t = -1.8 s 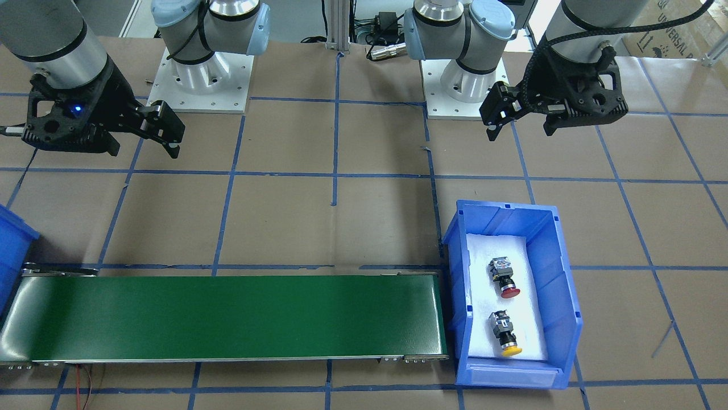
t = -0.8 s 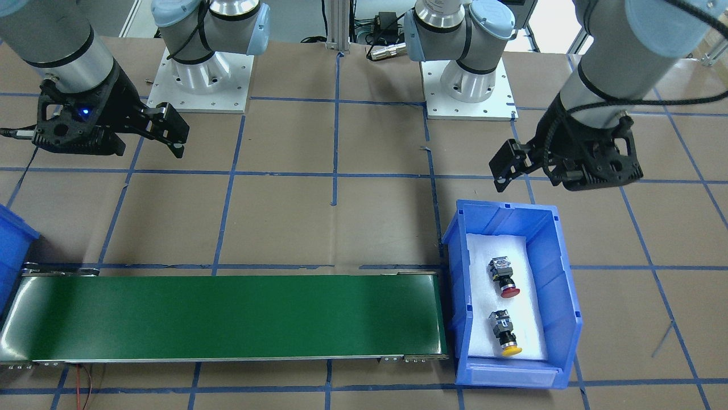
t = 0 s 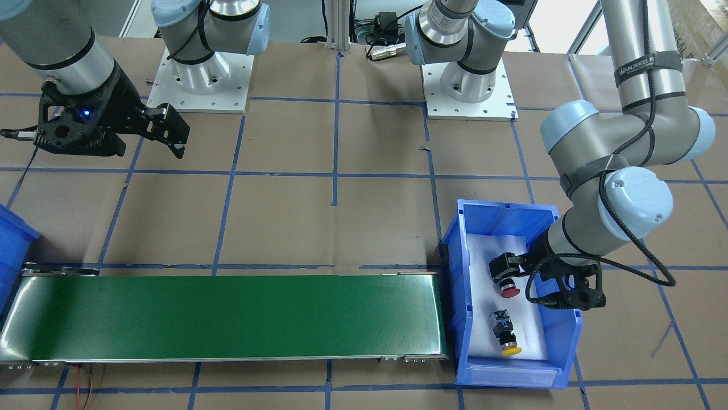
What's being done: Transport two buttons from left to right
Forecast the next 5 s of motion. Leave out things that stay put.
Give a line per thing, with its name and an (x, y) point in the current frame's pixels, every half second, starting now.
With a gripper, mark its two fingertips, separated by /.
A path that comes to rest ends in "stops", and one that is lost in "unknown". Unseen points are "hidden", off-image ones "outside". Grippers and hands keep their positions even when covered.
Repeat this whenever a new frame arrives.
red push button: (504, 277) (504, 277) (503, 276) (490, 270) (477, 263) (464, 257) (438, 276) (413, 295) (392, 310) (383, 310) (375, 310)
robot's left gripper: (538, 276)/(495, 277) (520, 270)/(482, 272) (508, 271)/(478, 272) (510, 270)/(492, 271) (522, 248)/(503, 250) (461, 248)/(441, 251) (418, 284)/(398, 285) (408, 304)/(388, 304) (407, 296)/(375, 295) (428, 286)/(382, 285) (510, 282)/(463, 287)

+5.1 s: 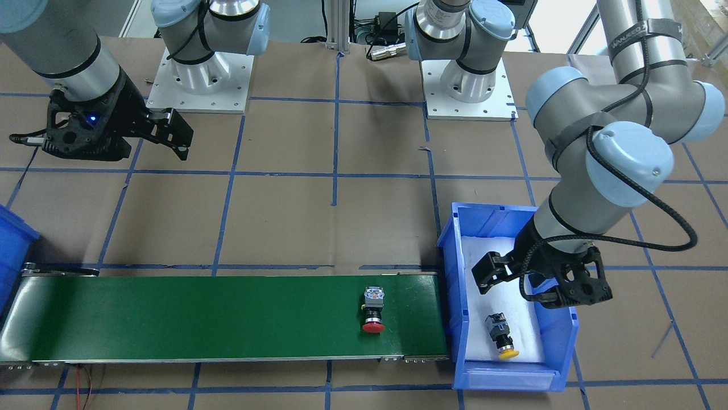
red push button: (373, 310) (365, 310) (357, 311) (350, 311) (341, 311) (334, 311) (326, 311) (319, 311) (311, 311) (303, 311) (295, 311)
yellow push button: (500, 336) (500, 336) (500, 336) (500, 336) (500, 336) (502, 336) (504, 335) (507, 334) (524, 320) (503, 301) (465, 281)
robot's left gripper: (526, 283)/(479, 289) (547, 297)/(503, 303) (537, 311)/(494, 317) (528, 315)/(487, 320) (524, 318)/(484, 324) (519, 322)/(480, 328) (514, 324)/(482, 328) (505, 326)/(491, 327) (521, 316)/(505, 317) (529, 264)/(512, 266) (477, 236)/(460, 237)

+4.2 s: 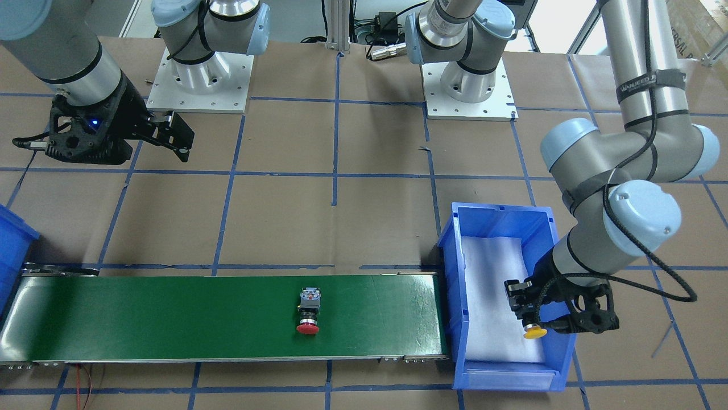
red push button: (308, 311) (300, 311) (293, 311) (285, 311) (277, 311) (269, 311) (262, 312) (254, 312) (247, 312) (239, 312) (231, 312)
yellow push button: (529, 315) (492, 295) (454, 275) (431, 277) (421, 299) (412, 307) (406, 305) (399, 303) (393, 303) (386, 303) (379, 303)
robot's left gripper: (527, 304)/(512, 305) (516, 248)/(500, 250) (464, 239)/(447, 240) (427, 268)/(410, 268) (419, 294)/(402, 294) (416, 299)/(400, 299) (414, 295)/(398, 295) (414, 292)/(390, 292) (455, 274)/(407, 272) (536, 194)/(487, 196) (529, 139)/(478, 140)
robot's right gripper: (185, 158)/(132, 156) (185, 158)/(132, 155) (185, 158)/(133, 156) (185, 157)/(132, 155) (184, 157)/(131, 155) (185, 157)/(132, 155) (185, 158)/(133, 156) (181, 180)/(128, 178) (197, 222)/(144, 220) (218, 267)/(169, 265) (223, 284)/(176, 278)

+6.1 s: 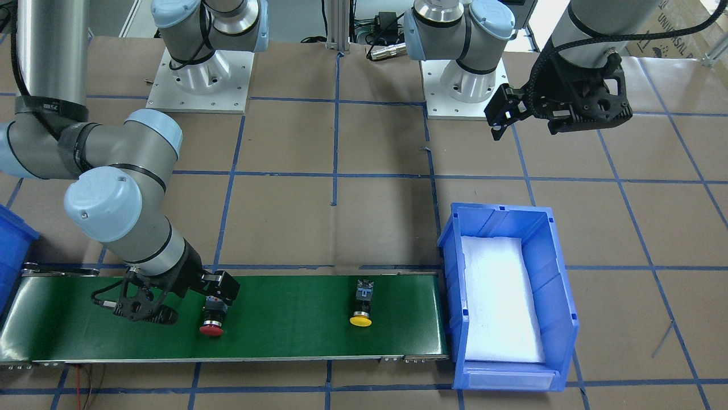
red push button: (214, 313) (204, 310) (193, 307) (185, 304) hidden hidden hidden hidden hidden hidden hidden
yellow push button: (363, 303) (355, 303) (348, 303) (341, 303) (334, 304) (327, 304) (319, 304) (312, 304) (304, 304) (296, 305) (289, 305)
robot's left gripper: (548, 131)/(496, 136) (545, 132)/(494, 137) (544, 133)/(493, 137) (539, 128)/(485, 129) (545, 122)/(488, 119) (542, 117)/(485, 114) (546, 115)/(488, 112) (553, 116)/(496, 113) (561, 126)/(505, 124) (556, 127)/(500, 126) (557, 112)/(500, 111)
robot's right gripper: (231, 301)/(187, 294) (232, 302)/(188, 295) (221, 300)/(195, 296) (196, 281)/(175, 277) (100, 248)/(76, 245) outside outside outside outside outside outside

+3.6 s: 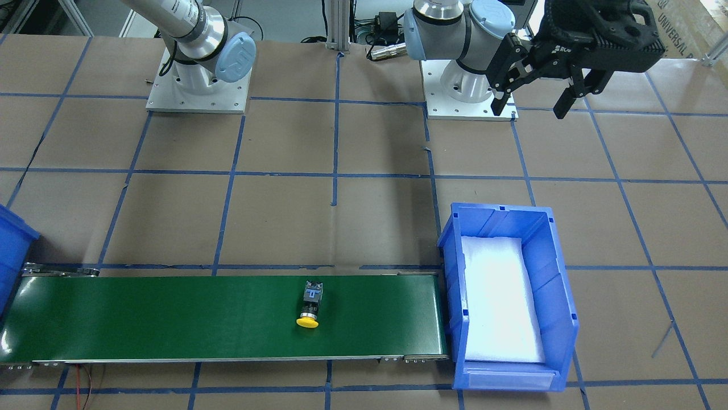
yellow push button: (311, 304) (303, 304) (295, 305) (287, 305) (280, 305) (272, 305) (265, 305) (257, 305) (250, 305) (243, 306) (235, 306)
robot's left gripper: (554, 117)/(497, 114) (559, 130)/(504, 128) (556, 127)/(500, 126) (557, 110)/(500, 109) (566, 114)/(509, 115) (549, 119)/(492, 119) (541, 118)/(485, 117) (537, 119)/(481, 117) stops
robot's right gripper: outside outside outside outside outside outside outside (2, 218)/outside (110, 223)/(49, 217) (164, 219)/(105, 211) (168, 233)/(110, 226)

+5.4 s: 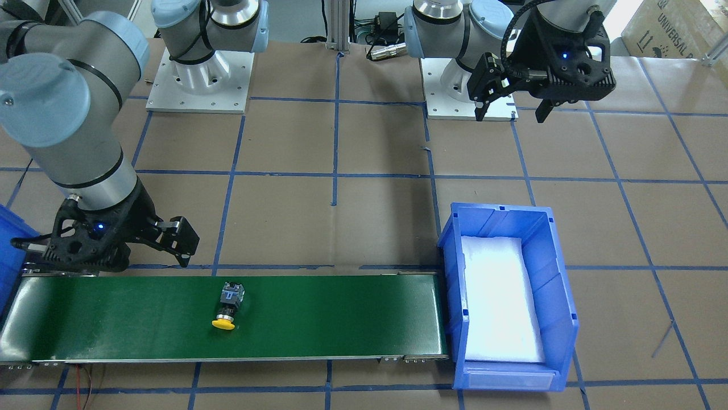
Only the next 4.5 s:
yellow push button: (229, 306) (220, 306) (212, 306) (205, 306) (196, 306) (184, 305) (172, 304) hidden hidden hidden
robot's right gripper: (183, 261)/(127, 256) (197, 291)/(144, 288) (203, 306)/(153, 303) (205, 309)/(156, 306) (209, 313)/(160, 310) (211, 310)/(169, 306) (187, 303)/(170, 301) (106, 272)/(87, 271) outside outside

